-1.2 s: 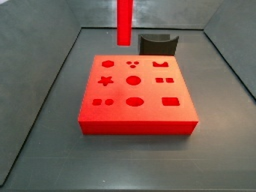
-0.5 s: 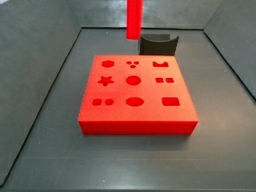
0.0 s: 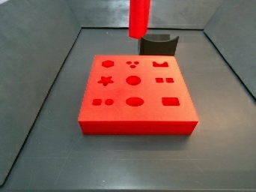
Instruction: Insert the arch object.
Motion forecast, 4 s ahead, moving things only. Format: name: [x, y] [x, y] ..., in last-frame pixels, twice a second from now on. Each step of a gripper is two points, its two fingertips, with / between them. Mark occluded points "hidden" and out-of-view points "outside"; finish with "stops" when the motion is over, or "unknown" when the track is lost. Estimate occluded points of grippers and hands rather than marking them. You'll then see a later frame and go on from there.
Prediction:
red arch-shaped peg: [140, 6] [149, 9] [156, 13] [162, 17] [169, 20] [172, 27] [170, 30] [167, 32] [167, 35]
gripper: outside outside outside outside [173, 3]/outside [176, 14]/[173, 9] [175, 16]/[171, 11] [171, 20]/[168, 14] [172, 22]/[169, 17]

